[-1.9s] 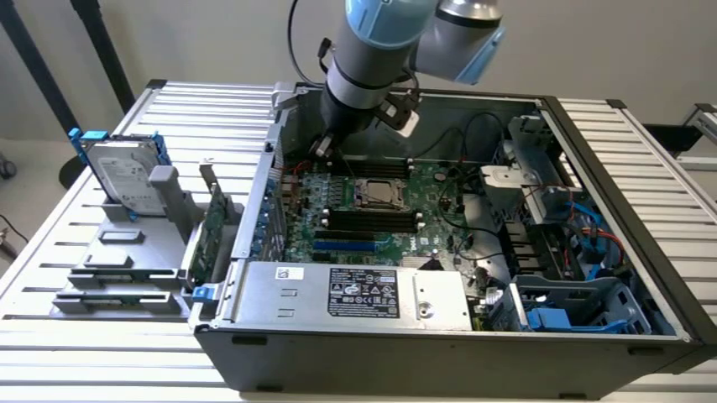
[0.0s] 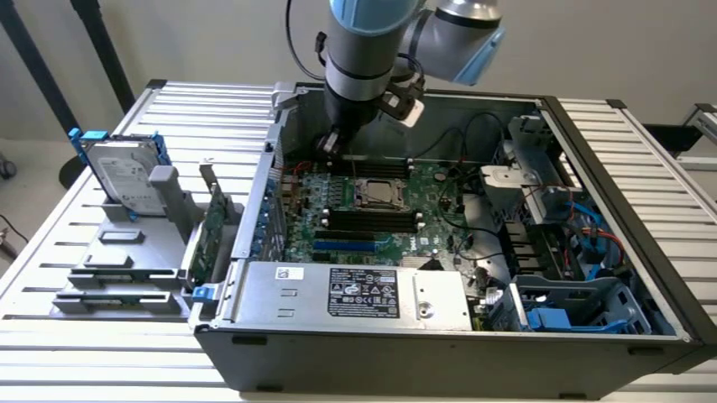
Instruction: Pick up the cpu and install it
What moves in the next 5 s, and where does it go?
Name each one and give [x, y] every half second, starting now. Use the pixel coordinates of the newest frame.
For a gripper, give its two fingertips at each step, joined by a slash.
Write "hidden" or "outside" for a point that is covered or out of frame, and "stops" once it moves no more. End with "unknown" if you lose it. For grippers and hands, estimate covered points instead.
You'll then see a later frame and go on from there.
metal CPU socket lever: [353, 162] [357, 163] [368, 165] stops
gripper: [345, 151]/[345, 151] [349, 151]/[349, 151] [355, 151]/[356, 150] [358, 151]/[358, 151] [358, 154]/[358, 154] [358, 159]/[358, 158] [358, 163]/[358, 163] [357, 167]/[358, 167] stops

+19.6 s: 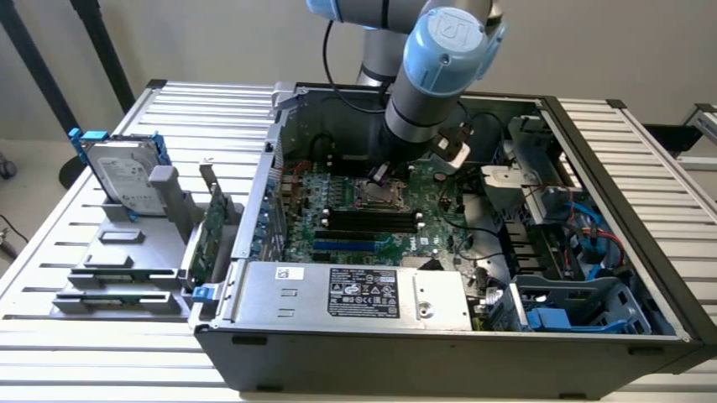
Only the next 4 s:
gripper: [387, 179]/[388, 178] [387, 178]/[387, 178] [384, 176]/[384, 176] [378, 176]/[379, 176] [376, 176]/[376, 176] [373, 175]/[373, 175] stops

